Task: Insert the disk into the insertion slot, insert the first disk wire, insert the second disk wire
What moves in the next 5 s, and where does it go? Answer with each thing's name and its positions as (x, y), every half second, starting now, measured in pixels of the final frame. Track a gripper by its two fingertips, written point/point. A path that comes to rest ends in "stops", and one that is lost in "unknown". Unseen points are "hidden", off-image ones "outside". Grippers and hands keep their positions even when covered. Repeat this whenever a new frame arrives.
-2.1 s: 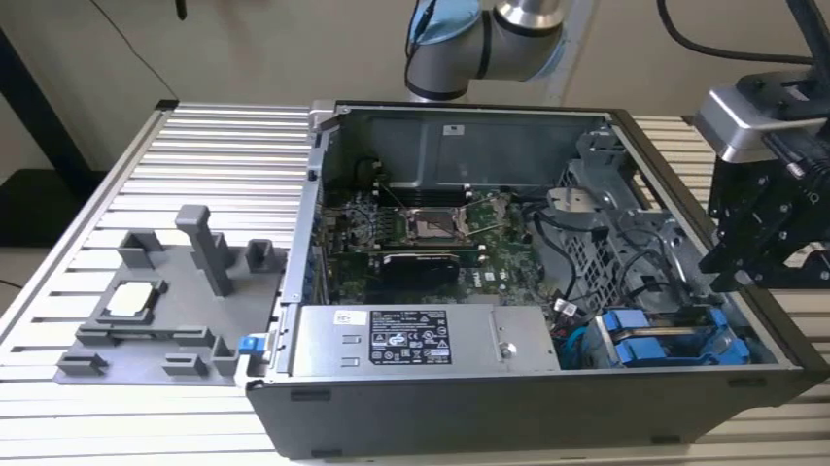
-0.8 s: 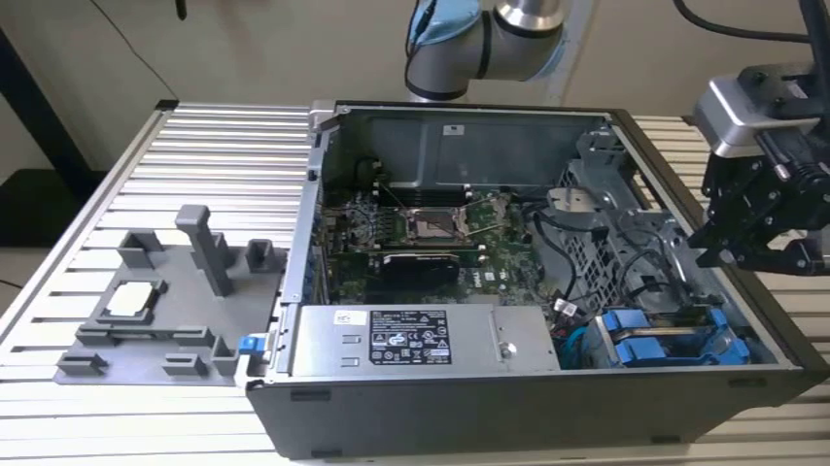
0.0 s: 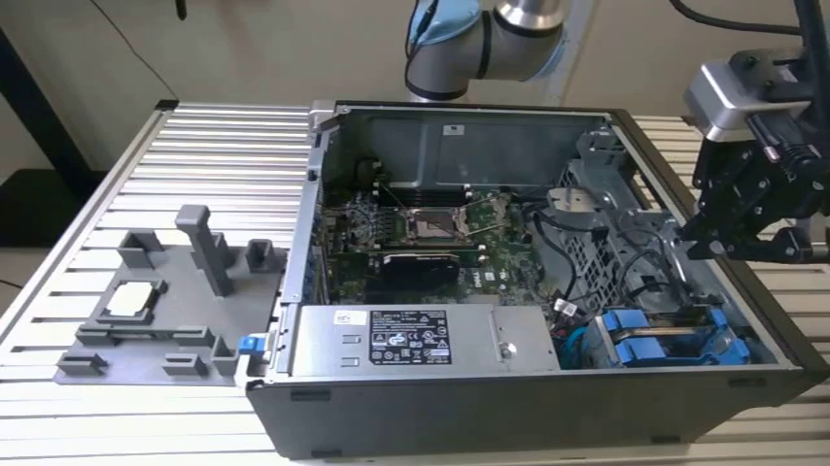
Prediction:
gripper: (691, 236)/(699, 252) (681, 224)/(688, 239) (670, 214)/(678, 229) (654, 212)/(661, 226) (640, 212)/(646, 227) (636, 209)/(645, 230) (630, 208)/(643, 235) (627, 215)/(641, 241) (616, 213)/(631, 239) (609, 215)/(623, 241) (599, 216)/(614, 241)

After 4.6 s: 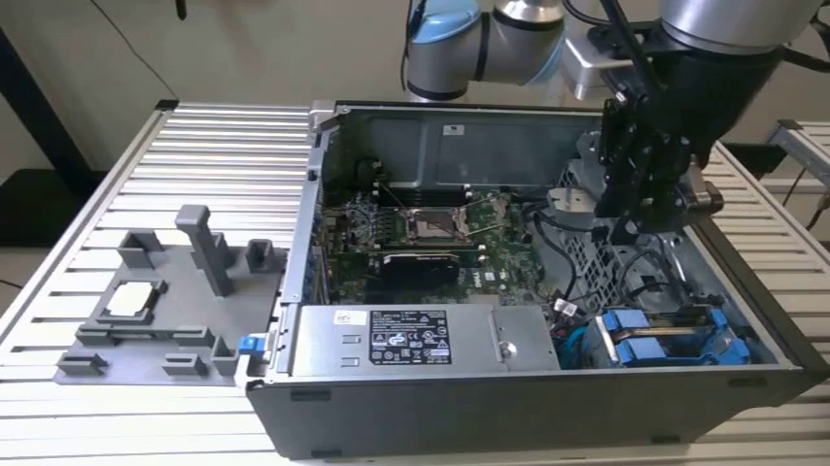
black disk cable: (559, 246) (559, 246) (559, 246) (559, 246) (560, 246) (562, 246) (562, 246) (563, 246) (564, 246) (568, 247) (576, 249)
gripper: (607, 215)/(621, 240) (598, 217)/(612, 242) (592, 222)/(606, 246) (591, 223)/(605, 247) (593, 227)/(603, 244) (595, 230)/(601, 241) (597, 233)/(600, 238) (597, 234)/(600, 238) (597, 234)/(600, 239) (603, 243)/(606, 248) (612, 253)/(615, 259)

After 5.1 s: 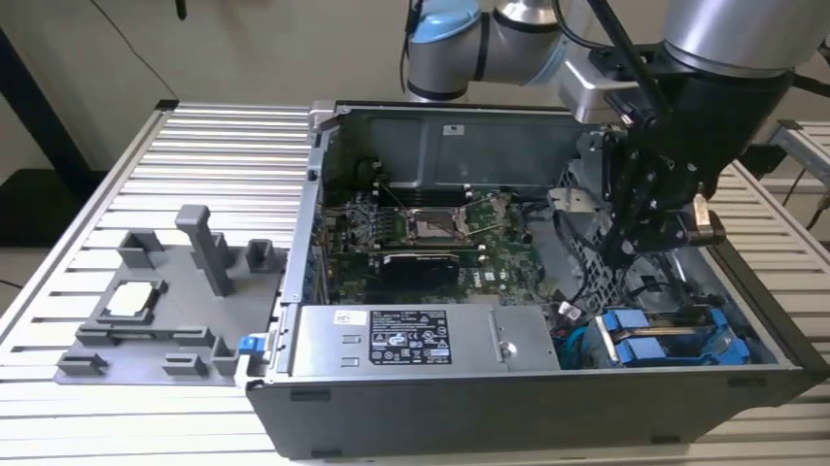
black disk cable: (577, 250) (584, 252) (592, 255) (602, 257) (611, 260) stops
gripper: (614, 256)/(617, 261) (625, 262)/(628, 267) (635, 266)/(638, 271) (647, 274)/(651, 279) (661, 283)/(665, 289) (664, 286)/(668, 292) (660, 277)/(664, 284) (661, 279)/(664, 285) (667, 287)/(671, 294) stops

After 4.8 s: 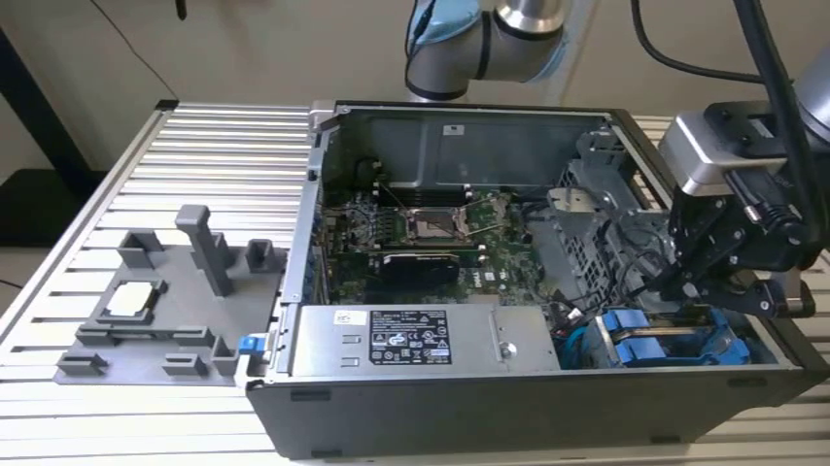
gripper: (670, 286)/(674, 292) (670, 288)/(673, 295) (672, 292)/(675, 298) (673, 296)/(676, 302) (675, 299)/(678, 306) stops

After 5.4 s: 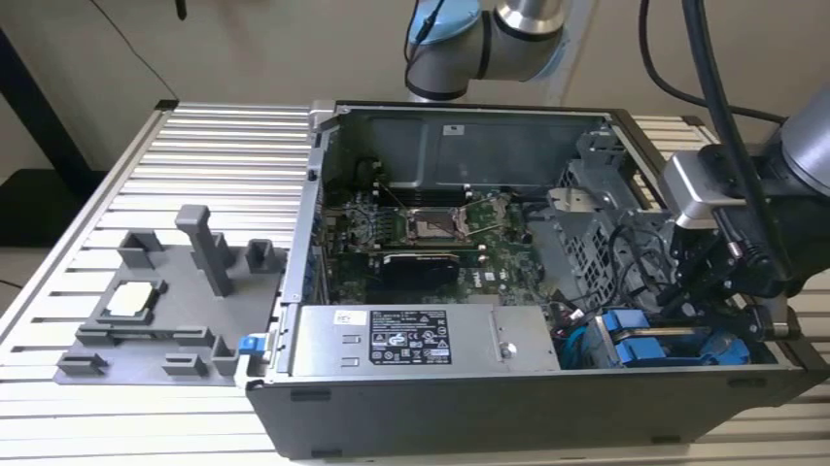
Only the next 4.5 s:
gripper: (671, 304)/(674, 311) (671, 304)/(674, 310) (671, 304)/(674, 311) (670, 306)/(673, 313) (670, 307)/(673, 313) (670, 307)/(673, 313) (668, 303)/(674, 317) (670, 300)/(677, 314) (680, 290)/(687, 304) (691, 278)/(699, 293)

